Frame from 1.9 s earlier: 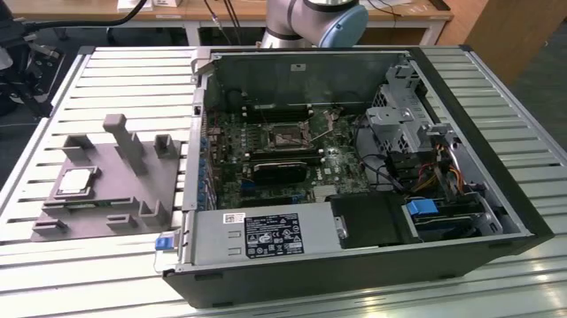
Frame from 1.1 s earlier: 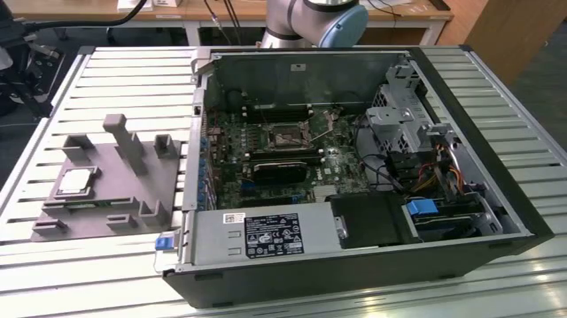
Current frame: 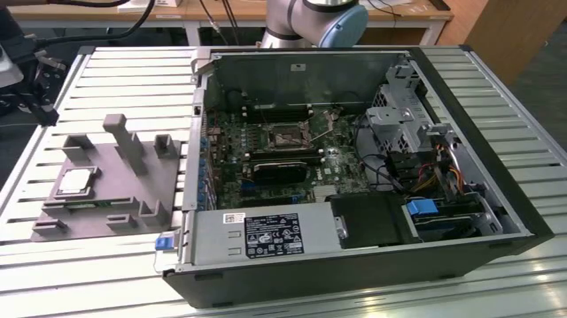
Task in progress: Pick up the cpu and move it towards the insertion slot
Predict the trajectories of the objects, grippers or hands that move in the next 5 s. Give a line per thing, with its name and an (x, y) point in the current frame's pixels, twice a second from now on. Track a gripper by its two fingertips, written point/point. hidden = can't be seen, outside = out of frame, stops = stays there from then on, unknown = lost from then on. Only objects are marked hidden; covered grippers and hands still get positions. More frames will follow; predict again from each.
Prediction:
gripper: (53, 121)/(53, 121) (57, 125)/(56, 125) (60, 130)/(59, 130) (61, 134)/(61, 134) (62, 138)/(62, 138) (63, 142)/(63, 142) (64, 146)/(64, 146) (67, 150)/(67, 150) (70, 153)/(70, 153) (71, 157)/(71, 157) (71, 160)/(71, 160)

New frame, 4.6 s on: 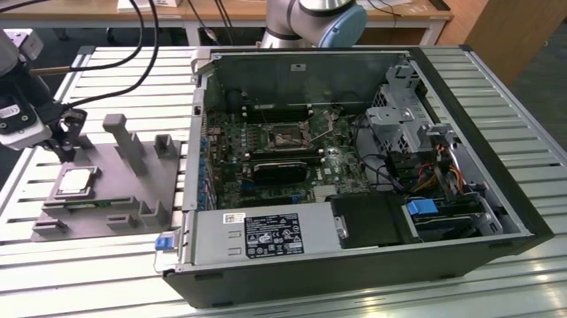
gripper: (71, 157)/(71, 157) (71, 161)/(71, 161) (72, 164)/(72, 164) (73, 168)/(72, 168) (73, 171)/(72, 171) (71, 174)/(71, 175) (71, 178)/(71, 178) (71, 179)/(71, 179) (73, 179)/(70, 179) (78, 178)/(65, 179) (84, 177)/(58, 180)

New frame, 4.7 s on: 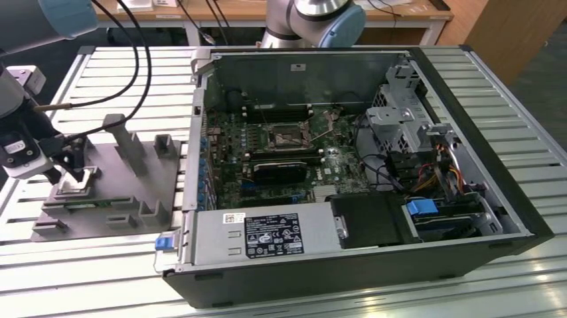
gripper: (81, 178)/(62, 180) (85, 177)/(56, 179) (88, 177)/(55, 180) (91, 177)/(59, 181) stops

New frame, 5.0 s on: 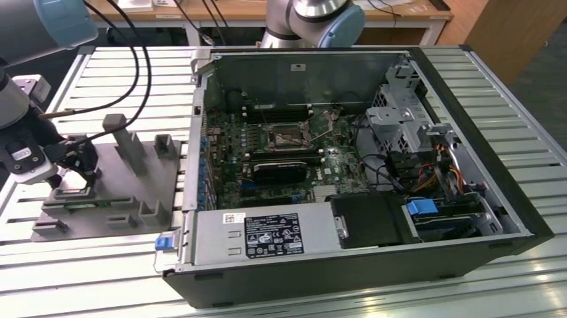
silver square CPU: (75, 181) (75, 181) (75, 181) (75, 181) (74, 179) (72, 178) (71, 176) (68, 172) (64, 168) (61, 164) (57, 160)
gripper: (93, 180)/(61, 184) (93, 180)/(62, 184) (93, 180)/(62, 184) (91, 181)/(66, 184) (91, 181)/(66, 184) (90, 179)/(64, 182) (88, 177)/(62, 180) (86, 174)/(59, 177) (83, 171)/(56, 174) (79, 167)/(52, 170) (76, 163)/(48, 165)

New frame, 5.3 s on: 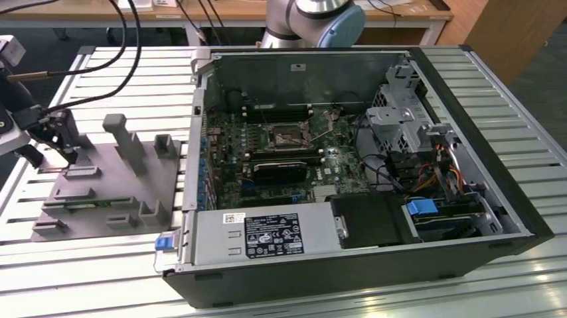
silver square CPU: (53, 157) (49, 152) (44, 147) (38, 142) (32, 136) (26, 130) (20, 124) (13, 117) (6, 110) (2, 103) (0, 96)
gripper: (73, 160)/(45, 163) (68, 154)/(39, 157) (64, 149)/(34, 152) (59, 144)/(29, 146) (54, 137)/(22, 140) (48, 130)/(16, 133) (42, 124)/(9, 127) (37, 117)/(2, 120) (31, 110)/outside (25, 102)/outside (17, 94)/outside

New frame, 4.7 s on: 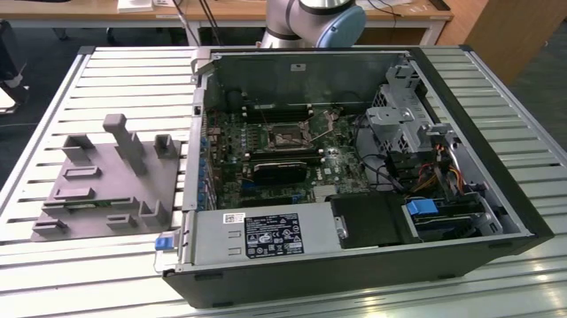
silver square CPU: (0, 100) (0, 94) (0, 89) (0, 87) (1, 85) (7, 84) (19, 83) (33, 83) (47, 83) (61, 82) (76, 81)
gripper: (22, 99)/outside (14, 90)/outside (9, 83)/outside (9, 83)/outside (17, 83)/outside (30, 83)/outside (44, 82)/(6, 85) (58, 82)/(21, 85) (73, 82)/(36, 84) (87, 81)/(50, 84) (102, 81)/(65, 84)

